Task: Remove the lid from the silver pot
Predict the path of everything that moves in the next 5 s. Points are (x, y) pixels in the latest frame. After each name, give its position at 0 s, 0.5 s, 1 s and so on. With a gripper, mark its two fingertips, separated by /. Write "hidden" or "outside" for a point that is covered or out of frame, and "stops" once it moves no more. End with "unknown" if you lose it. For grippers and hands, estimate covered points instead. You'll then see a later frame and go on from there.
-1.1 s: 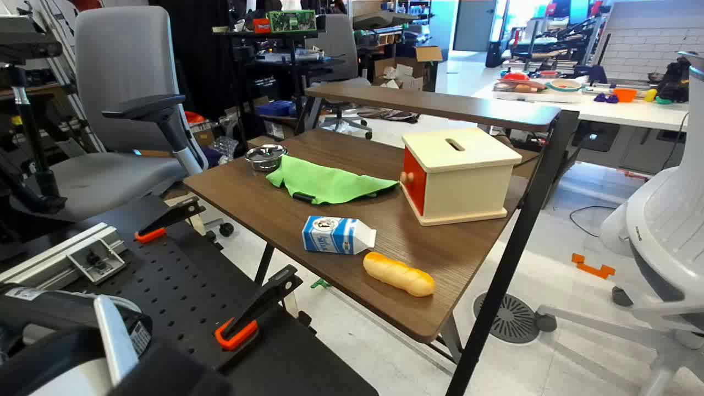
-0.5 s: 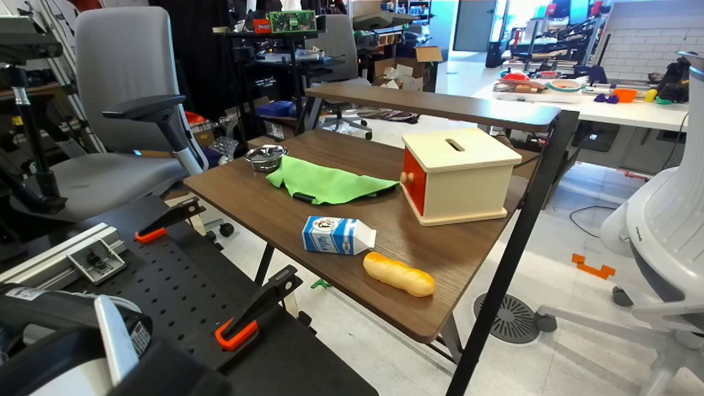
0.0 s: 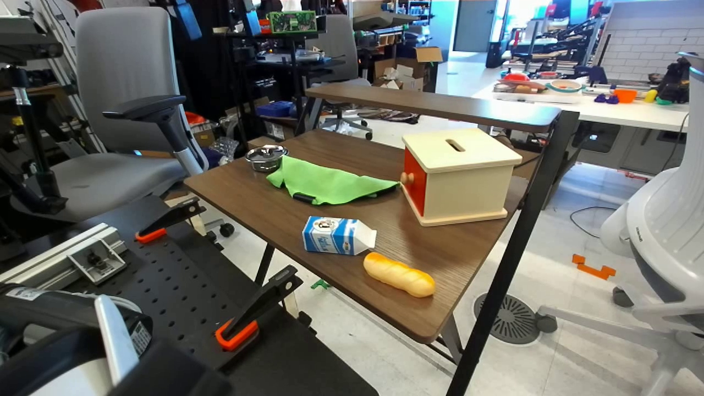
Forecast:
silver pot lid: (266, 153) (266, 153) (266, 153) (266, 153) (266, 153) (266, 153) (265, 153) (270, 151) (288, 144) (303, 148) (312, 160)
gripper: (252, 33)/(197, 37) (232, 64)/(184, 67) (235, 109)/(194, 109) (259, 127)/(223, 127) (271, 139)/(239, 137) (274, 146)/(244, 143) (272, 151)/(253, 150) (267, 152)/(261, 151) (283, 145)/(276, 145) (310, 145)/(304, 144) (315, 161)/(308, 160)

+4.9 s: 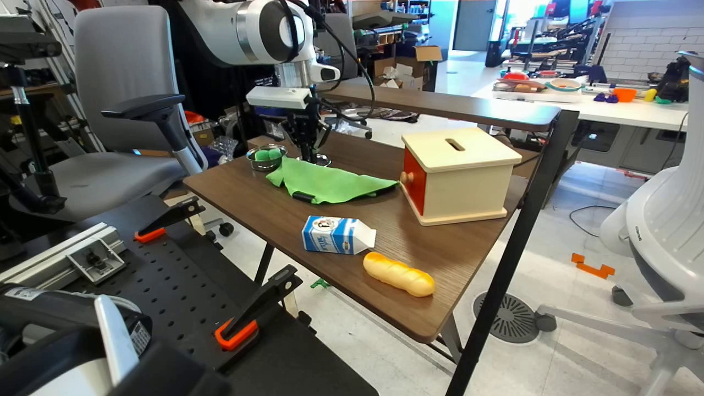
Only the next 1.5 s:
gripper: (314, 161)/(308, 161) (321, 158)/(314, 157) (332, 155)/(310, 152) (336, 104)/(306, 103)

